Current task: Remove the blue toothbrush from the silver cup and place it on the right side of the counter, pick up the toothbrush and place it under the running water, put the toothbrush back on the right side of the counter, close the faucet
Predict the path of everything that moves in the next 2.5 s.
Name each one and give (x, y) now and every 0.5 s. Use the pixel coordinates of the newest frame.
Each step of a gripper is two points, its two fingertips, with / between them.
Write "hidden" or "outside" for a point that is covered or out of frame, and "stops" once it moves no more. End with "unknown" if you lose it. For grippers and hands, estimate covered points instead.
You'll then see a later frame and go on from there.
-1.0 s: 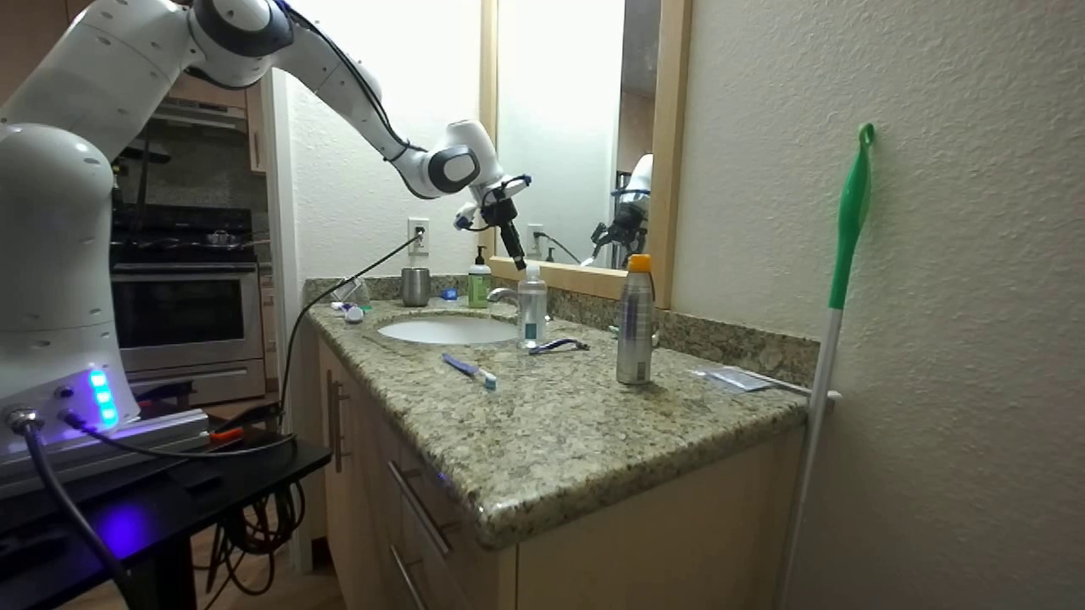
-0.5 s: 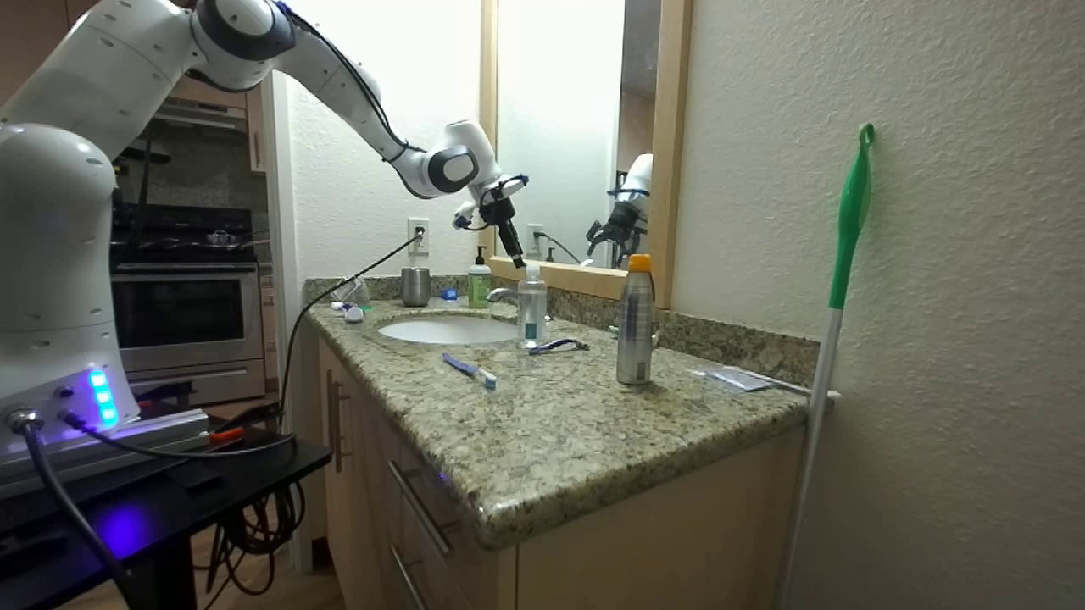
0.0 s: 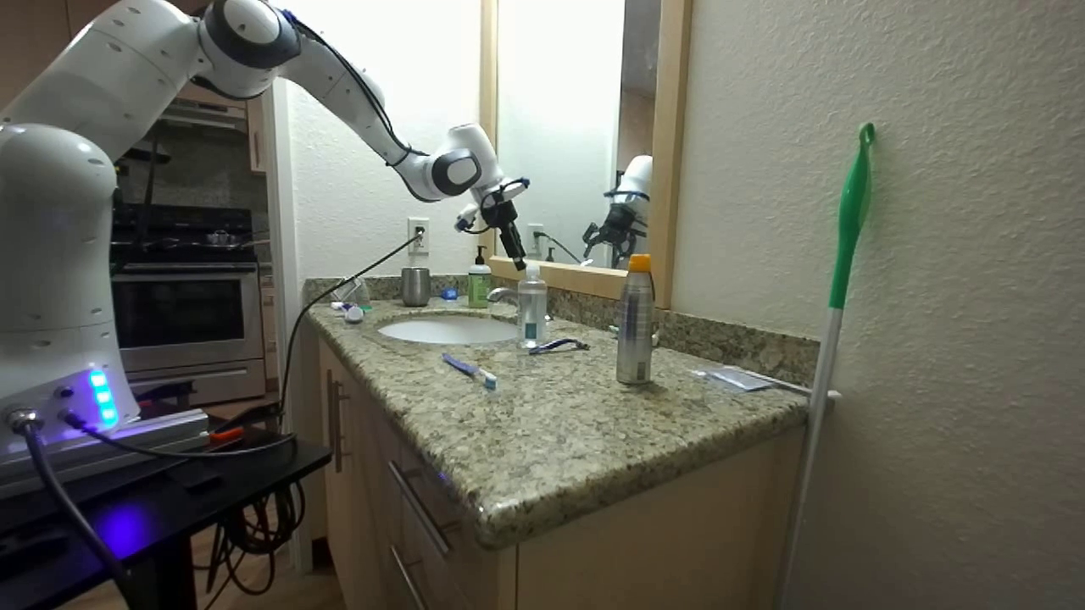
gripper: (521, 269)/(521, 259) (506, 284)/(506, 275) (511, 274)/(510, 263) stops

